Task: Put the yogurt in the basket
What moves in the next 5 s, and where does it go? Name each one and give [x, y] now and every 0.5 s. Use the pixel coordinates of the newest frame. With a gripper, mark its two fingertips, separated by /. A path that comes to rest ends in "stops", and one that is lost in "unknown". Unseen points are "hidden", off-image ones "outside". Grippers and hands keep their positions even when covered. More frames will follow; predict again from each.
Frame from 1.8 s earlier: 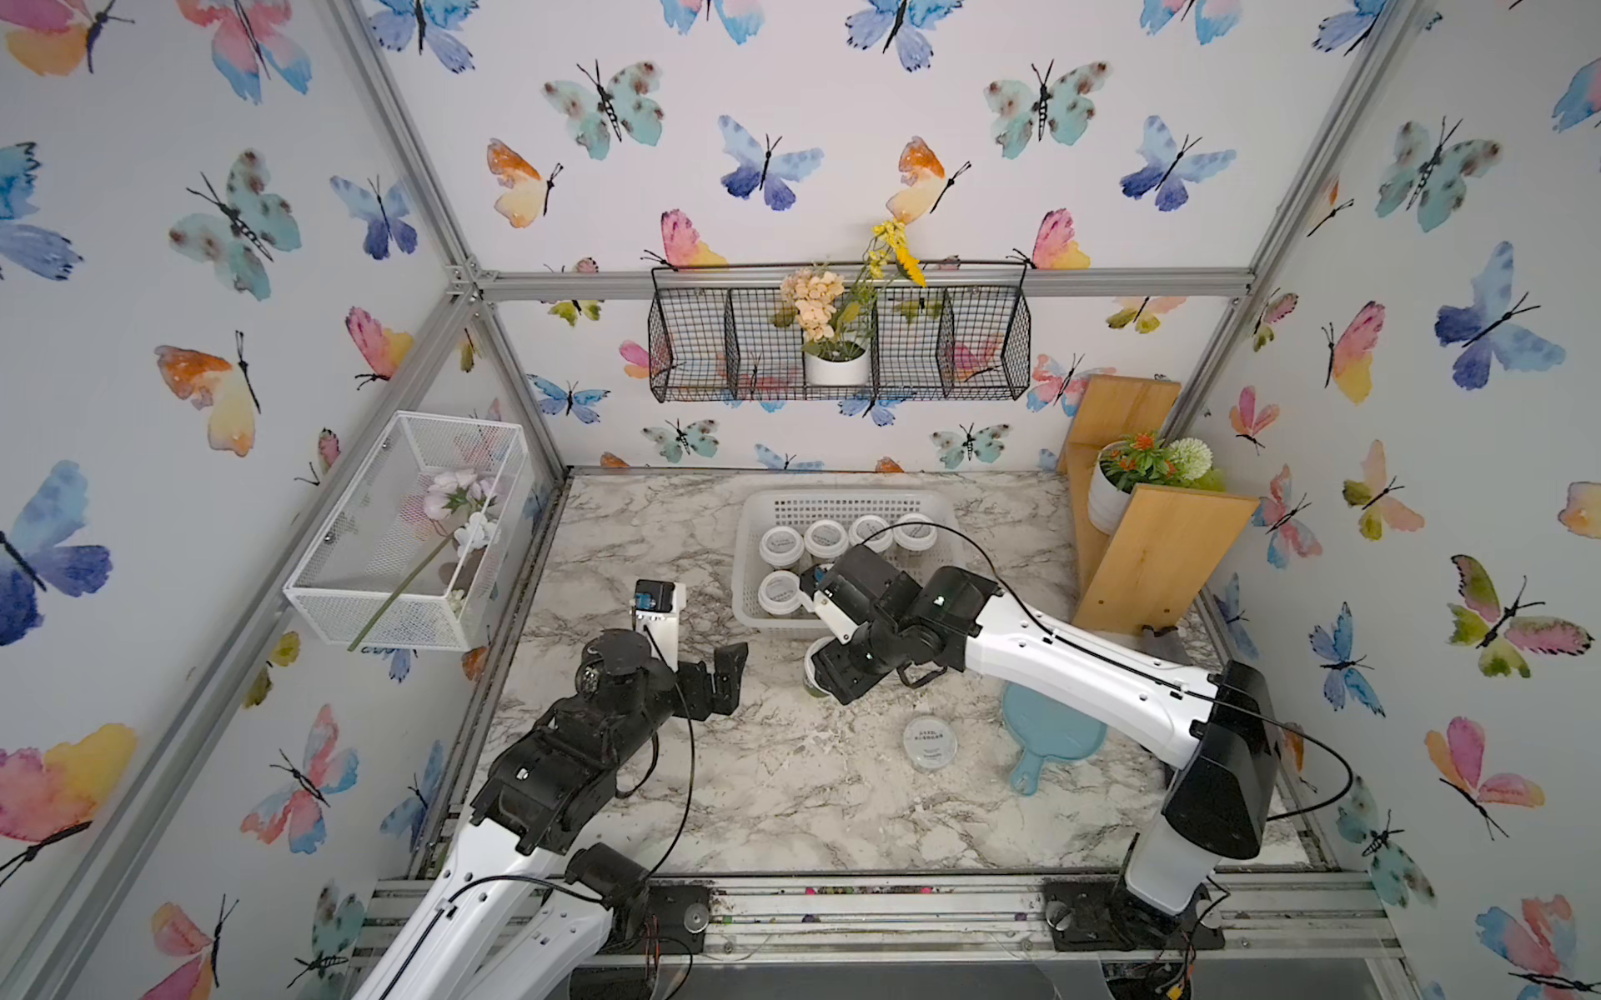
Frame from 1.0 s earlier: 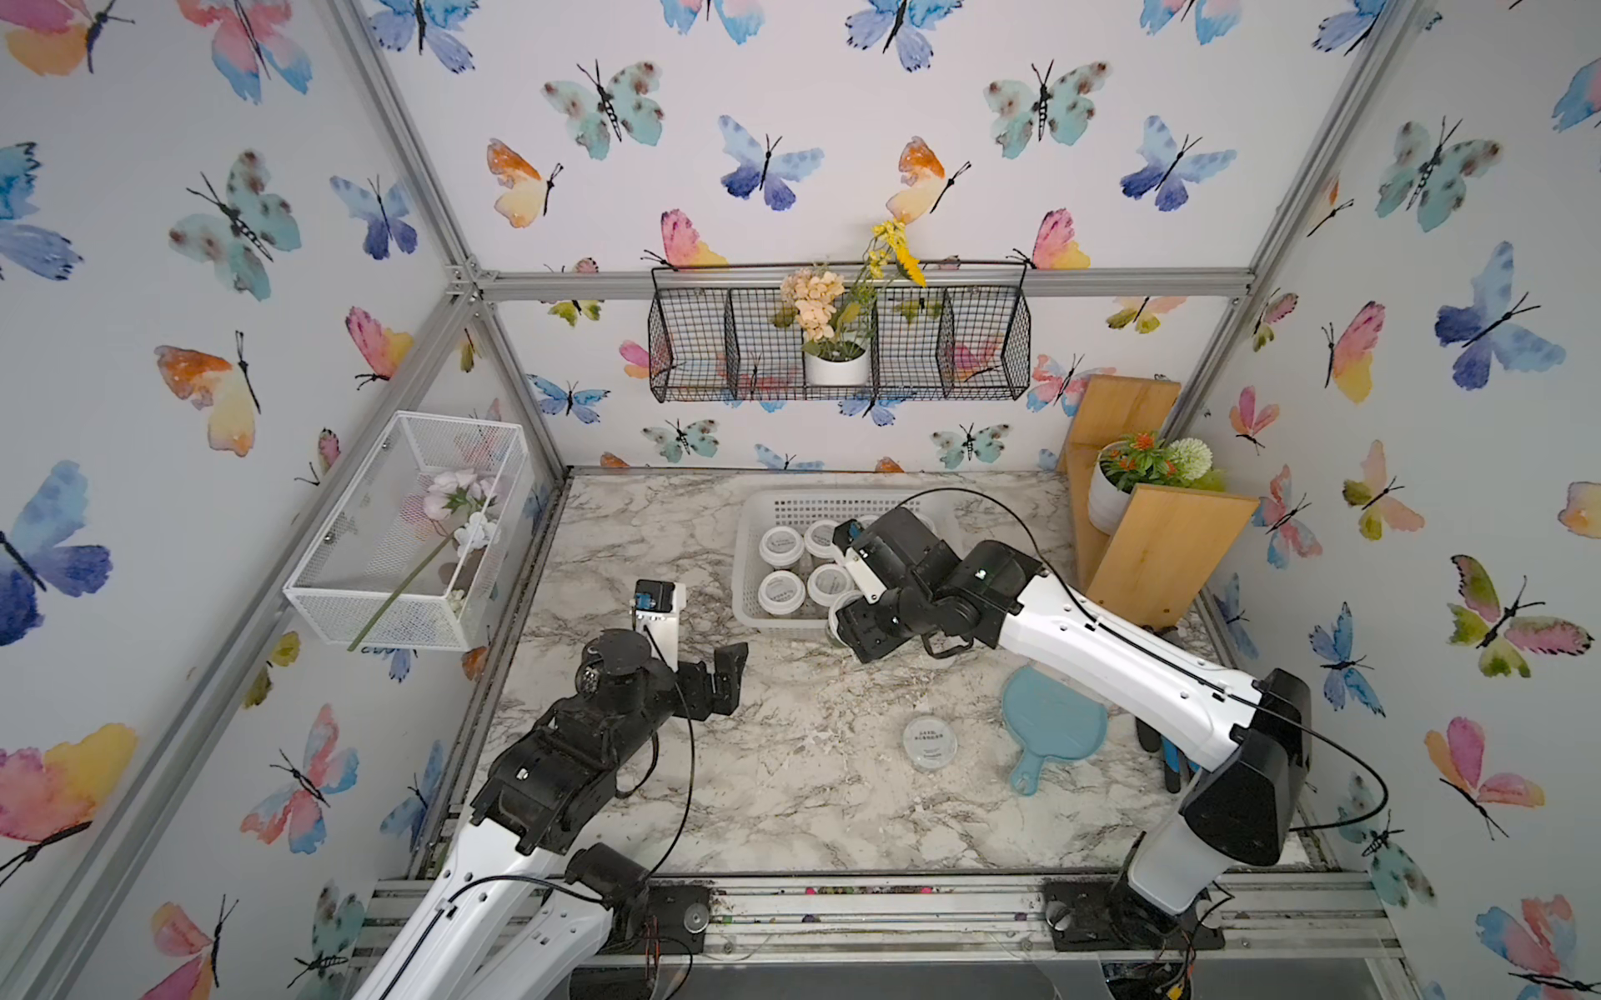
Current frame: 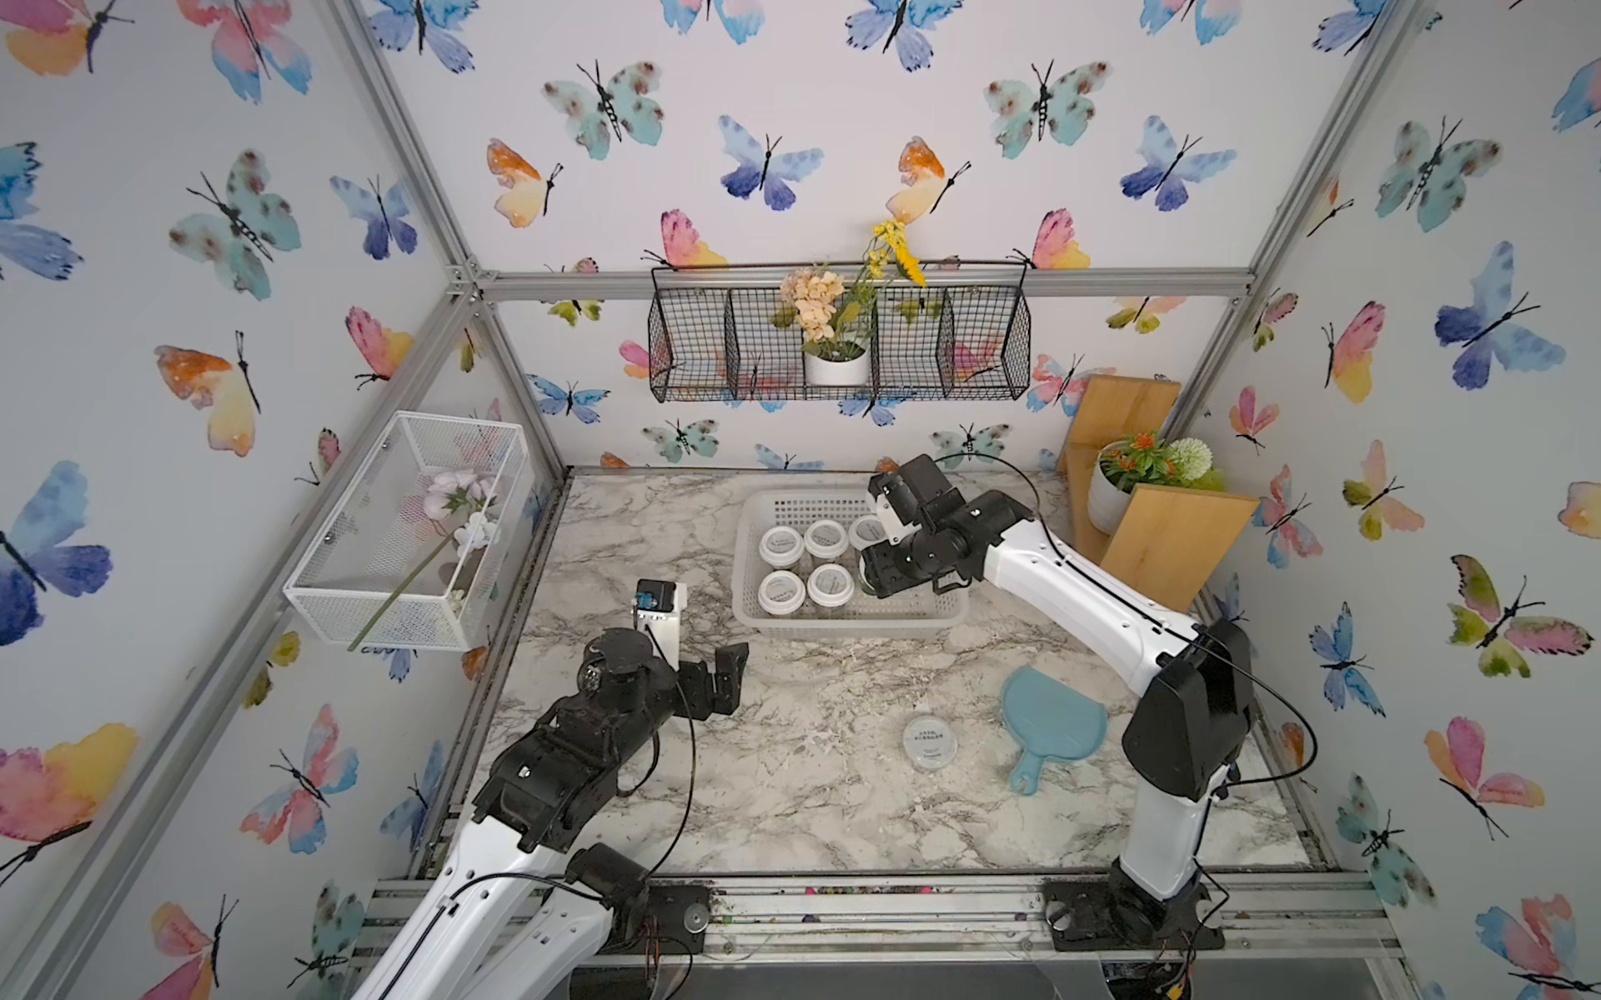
right gripper: [870, 590]/[891, 557] [870, 592]/[891, 562] [867, 597]/[891, 569] [865, 601]/[891, 574] [863, 602]/[891, 577] [858, 605]/[898, 572] [883, 615]/[926, 580] [905, 642]/[951, 608] [927, 669]/[976, 636] [939, 693]/[988, 661] [935, 714]/[981, 682]

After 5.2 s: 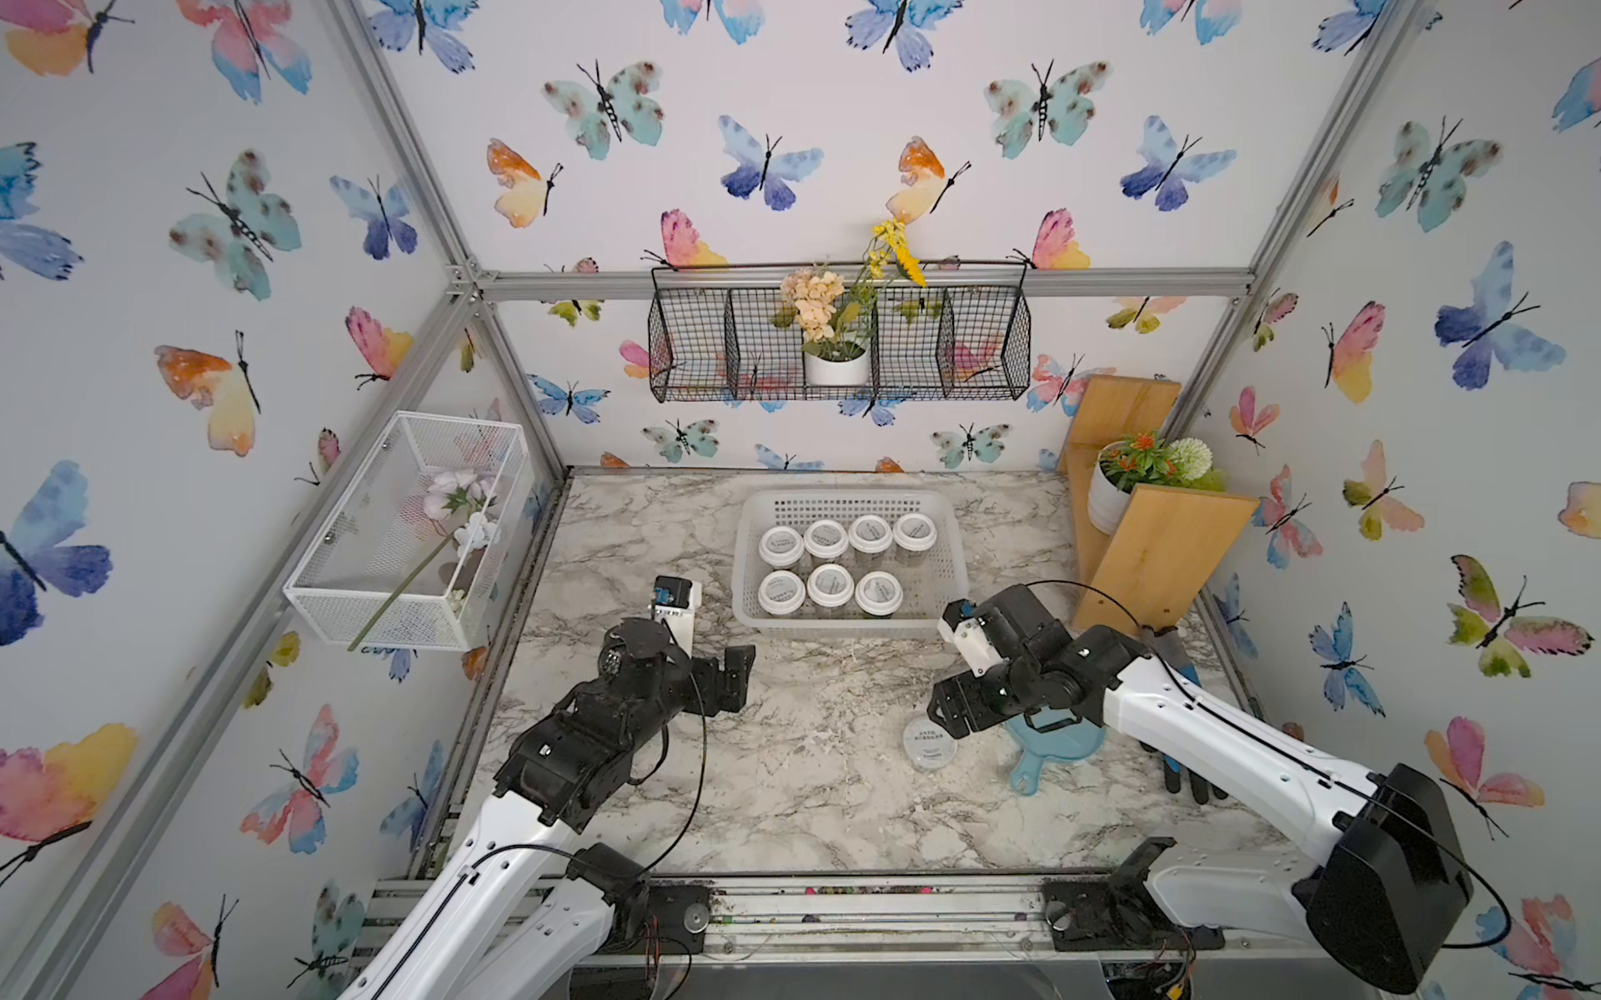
right gripper: [933, 722]/[978, 690] [931, 745]/[973, 710] [928, 748]/[971, 712] [922, 757]/[963, 720] [917, 762]/[957, 724] stops

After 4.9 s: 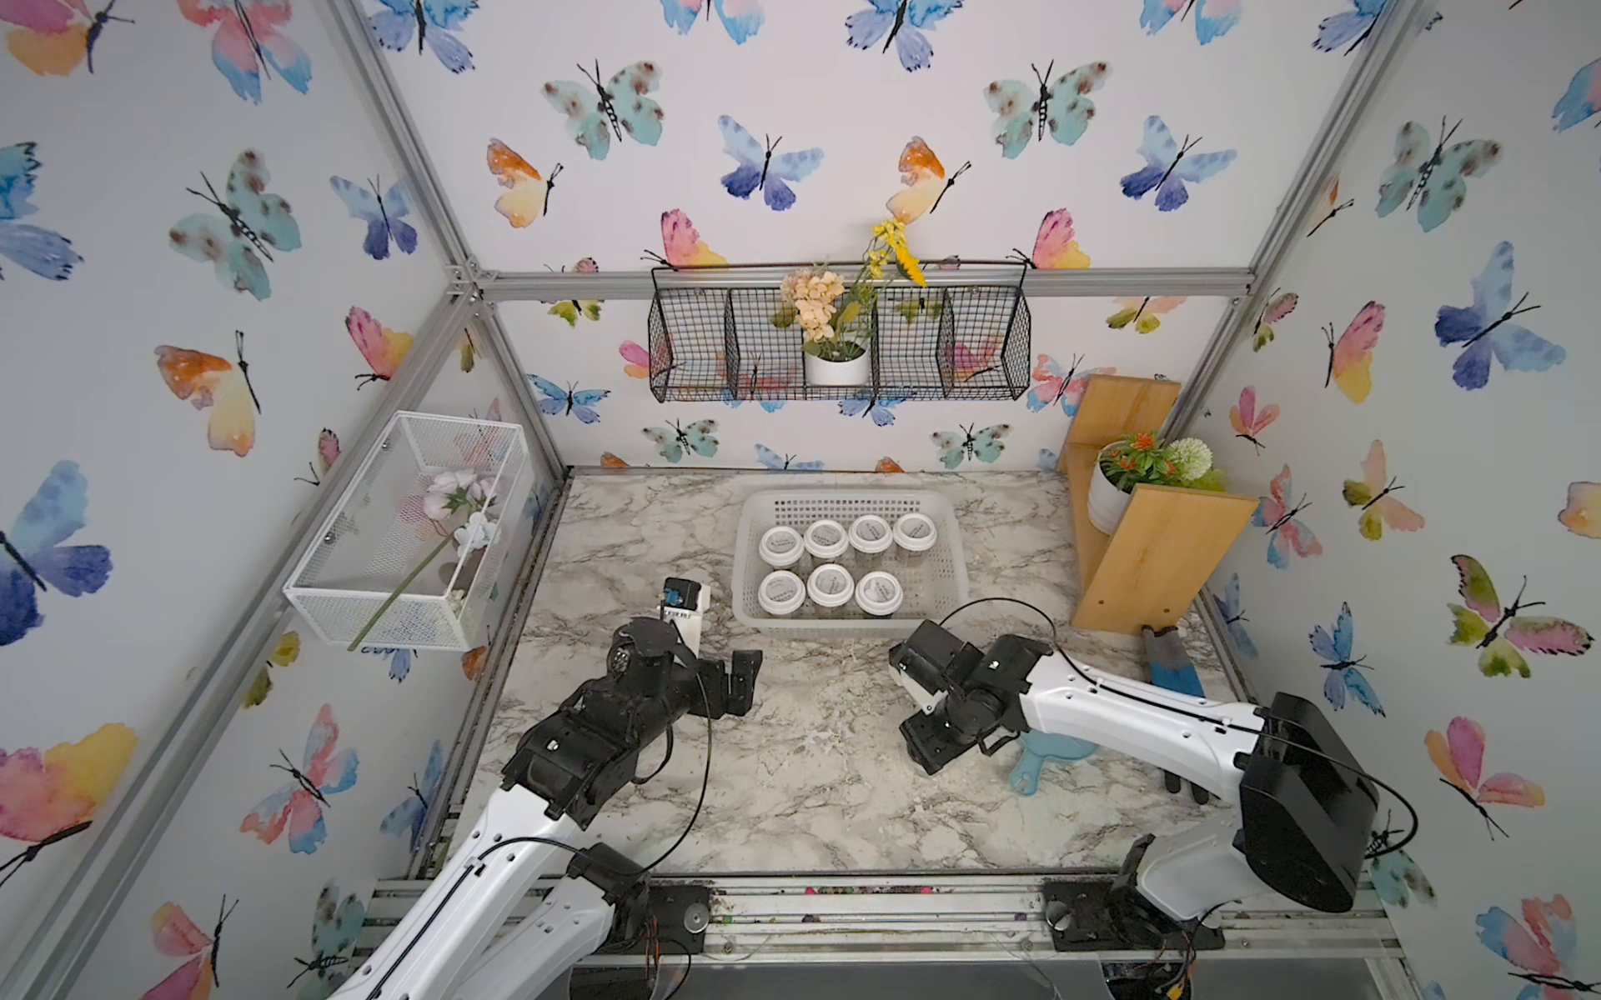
right gripper: [910, 760]/[948, 720] [916, 760]/[946, 725] [916, 761]/[946, 726] [916, 762]/[946, 727] [916, 761]/[946, 726] [917, 760]/[946, 725] [910, 750]/[940, 715] [888, 714]/[917, 681] [865, 675]/[892, 643] [880, 617]/[905, 584] [905, 581]/[928, 550]

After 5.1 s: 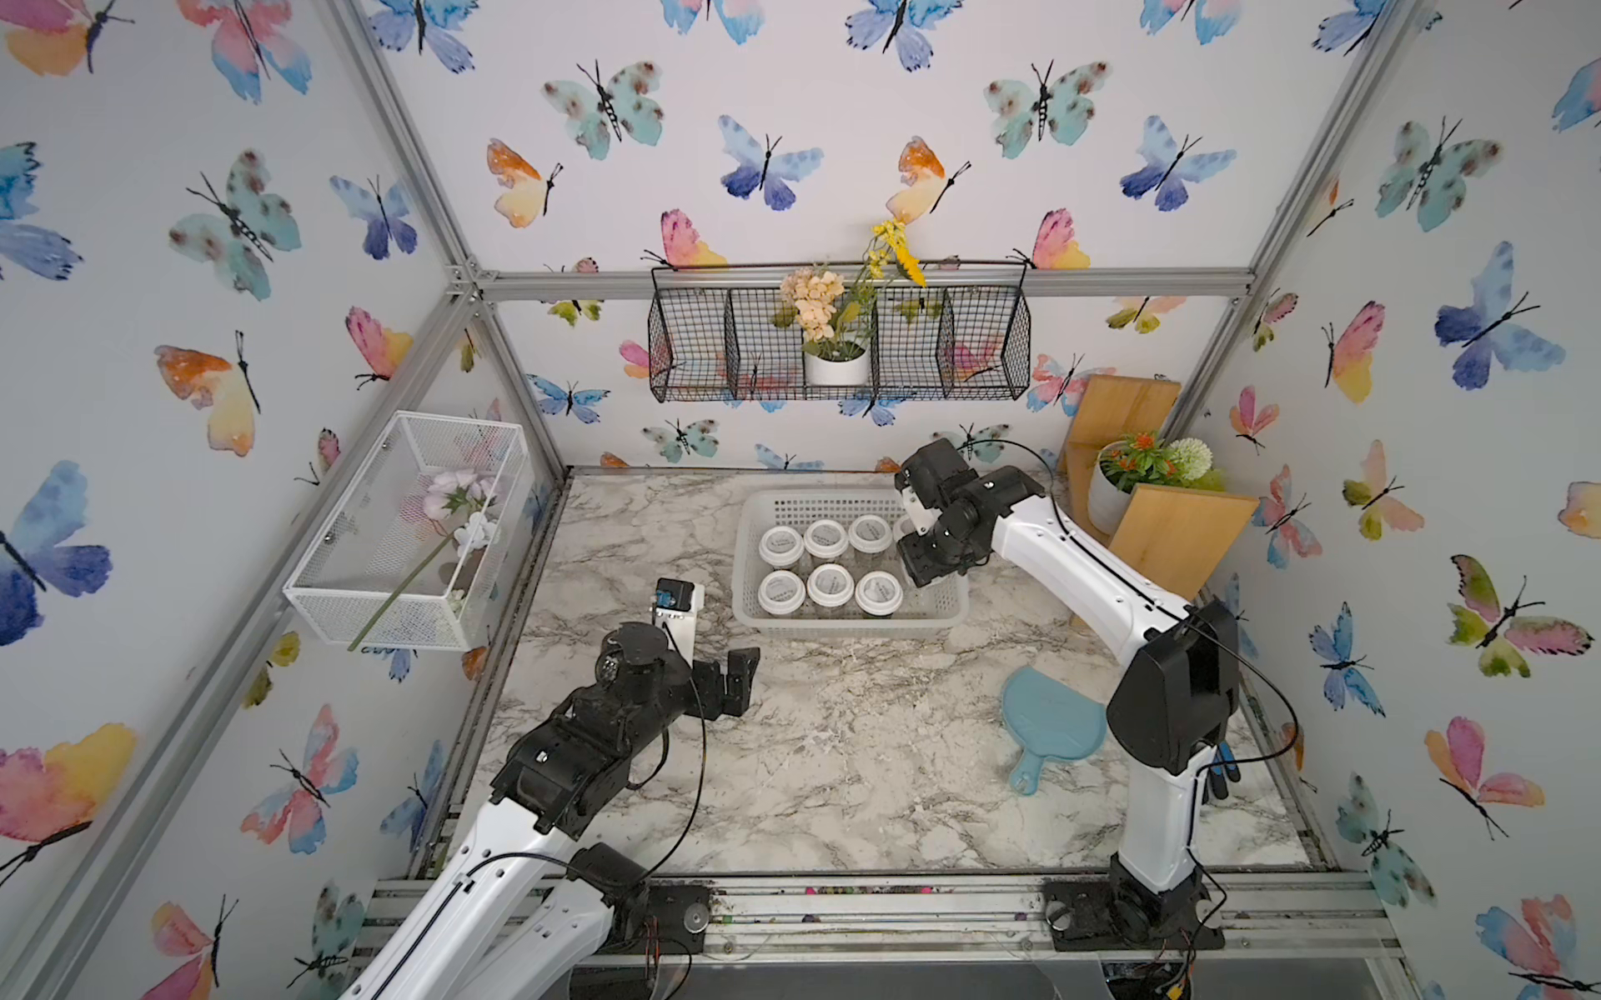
left gripper: [685, 650]/[758, 650] [685, 650]/[758, 650] [685, 650]/[758, 650] [685, 650]/[758, 650] [687, 640]/[759, 640] [689, 625]/[762, 625] [696, 607]/[769, 607] [699, 621]/[764, 622] [655, 643]/[727, 645] [612, 634]/[687, 630] [601, 620]/[674, 612]
right gripper: [910, 575]/[933, 545] [904, 581]/[929, 553] [903, 589]/[928, 562] [899, 597]/[933, 566] [910, 601]/[953, 568] [934, 604]/[983, 574] [959, 615]/[1016, 594] [986, 635]/[1049, 628] [1003, 633]/[1071, 632] [1034, 621]/[1106, 627] [1047, 605]/[1117, 619]

